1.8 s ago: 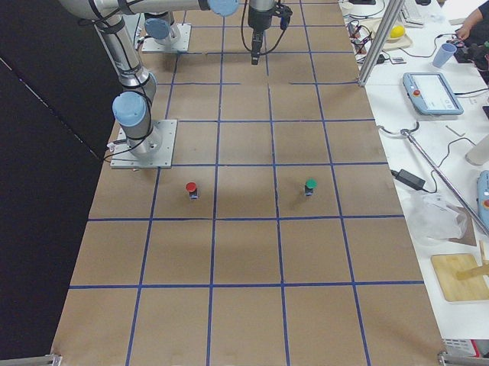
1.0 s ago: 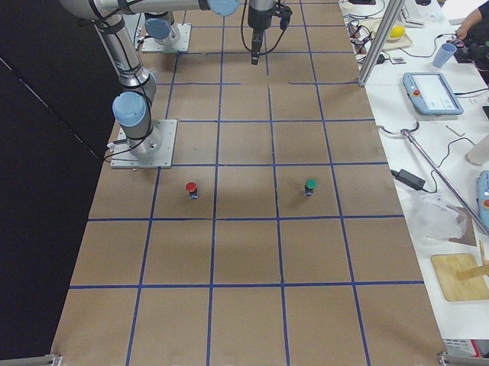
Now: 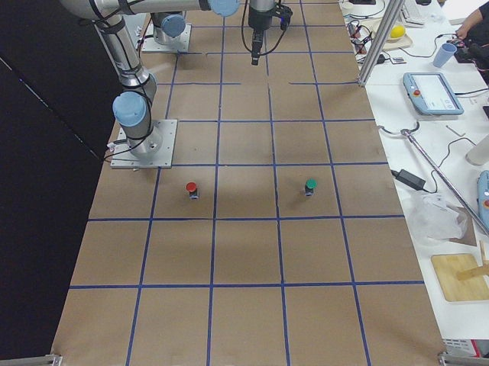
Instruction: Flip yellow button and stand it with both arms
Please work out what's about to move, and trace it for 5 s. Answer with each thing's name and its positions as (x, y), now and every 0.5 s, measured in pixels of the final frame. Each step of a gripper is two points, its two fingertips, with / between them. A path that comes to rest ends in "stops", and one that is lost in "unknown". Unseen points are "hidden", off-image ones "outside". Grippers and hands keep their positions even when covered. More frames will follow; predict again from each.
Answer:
robot gripper: (254, 66)/(254, 61) (254, 66)/(254, 61) (254, 66)/(254, 61) (254, 66)/(254, 61) (254, 66)/(254, 61) (254, 65)/(254, 60) (253, 57)/(252, 52) (250, 39)/(249, 35) outside outside outside

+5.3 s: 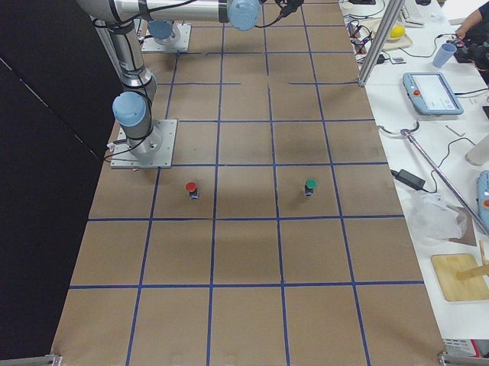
yellow push button: hidden hidden hidden hidden hidden hidden hidden (271, 93) (268, 135) (266, 160) (264, 173)
robot gripper: outside outside outside outside outside outside outside (277, 97)/(274, 93) (276, 136)/(272, 132) (274, 160)/(270, 156) (271, 174)/(268, 170)

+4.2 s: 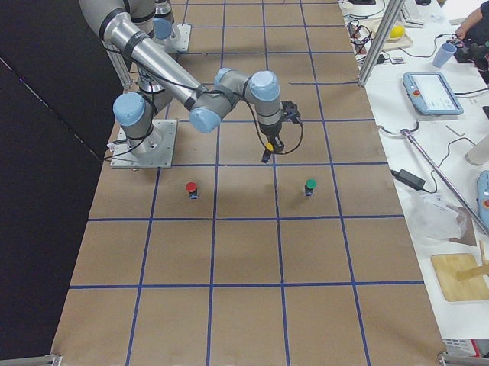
yellow push button: (267, 153) (265, 166) (263, 179) (260, 185) (256, 186) (252, 186) stops
robot gripper: (275, 153)/(271, 149) (273, 166)/(269, 162) (270, 180)/(268, 176) (267, 188)/(265, 183) (264, 189)/(262, 184) (261, 191)/(259, 185) (261, 192)/(259, 187) (267, 181)/(266, 176) (274, 135)/(274, 130) (269, 103)/(269, 98) (255, 82)/(255, 77)

